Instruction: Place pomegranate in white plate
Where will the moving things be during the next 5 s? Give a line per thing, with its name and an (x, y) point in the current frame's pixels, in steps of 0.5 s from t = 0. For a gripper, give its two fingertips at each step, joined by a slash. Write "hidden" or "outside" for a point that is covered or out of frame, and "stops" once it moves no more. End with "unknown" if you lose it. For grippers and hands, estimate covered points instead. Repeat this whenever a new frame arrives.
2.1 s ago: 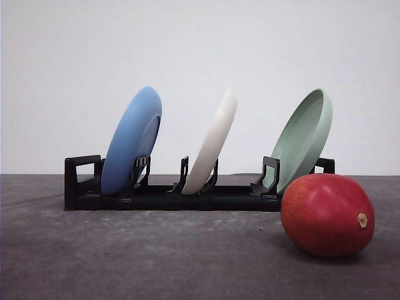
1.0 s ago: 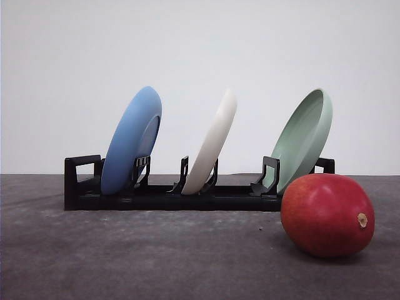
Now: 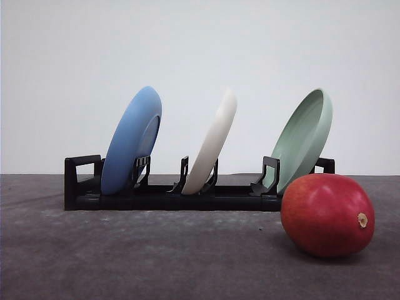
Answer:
white plate: (210, 142) (210, 142) (210, 142) (210, 142) (210, 142) (210, 142) (210, 141) (207, 134) (202, 102) (179, 66) (130, 64)
robot's left gripper: outside (6, 41)/(8, 40) (10, 39)/(32, 25) (116, 34)/(134, 19) (202, 94)/(226, 90) (222, 139)/(246, 142) (231, 137)/(237, 138) (233, 135)/(233, 135) (227, 84)/(227, 84) (202, 31)/(203, 31) (158, 17)/(158, 17)

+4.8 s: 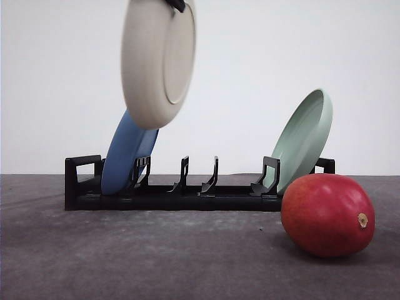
white plate: (159, 54) (105, 78) (155, 142) (185, 186) (174, 202) (165, 231) (163, 241) stops
robot's left gripper: (182, 12)/(183, 12) (122, 61)/(123, 61) (139, 171)/(139, 172) (177, 206)/(176, 207) (167, 198)/(160, 226) (147, 209)/(141, 245) (136, 155)/(160, 143) (58, 92)/(85, 78) outside/(27, 75) stops
robot's right gripper: outside outside outside outside outside outside outside outside outside (323, 134)/(365, 153) (282, 203)/(332, 215)

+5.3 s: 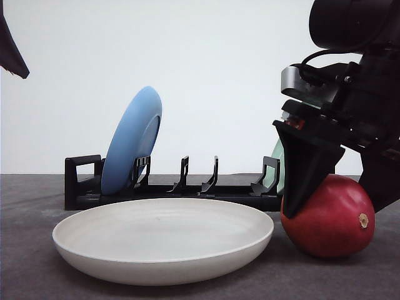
red pomegranate: (327, 216) (257, 202) (195, 196) (173, 210) (170, 209) stops
robot's left gripper: outside/(26, 76) outside/(26, 76) outside/(26, 76) outside/(26, 76) outside/(26, 76) outside/(26, 76) outside/(26, 76) (10, 81)/(10, 81) (10, 81)/(10, 81) outside outside
robot's right gripper: (286, 218)/(327, 229) (253, 151)/(289, 163) (150, 206)/(190, 212) (131, 214)/(175, 220) (130, 113)/(178, 130) (230, 88)/(267, 109) (342, 108)/(382, 125) (385, 120)/(387, 120) stops

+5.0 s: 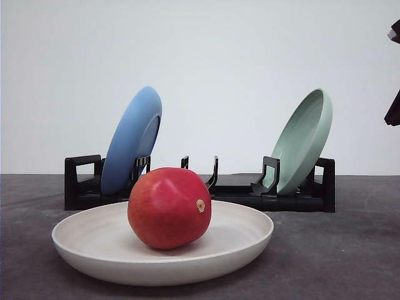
robot's right gripper: (385, 118)/(386, 119) (385, 118)/(386, 119) (385, 118)/(386, 119) outside outside outside stops

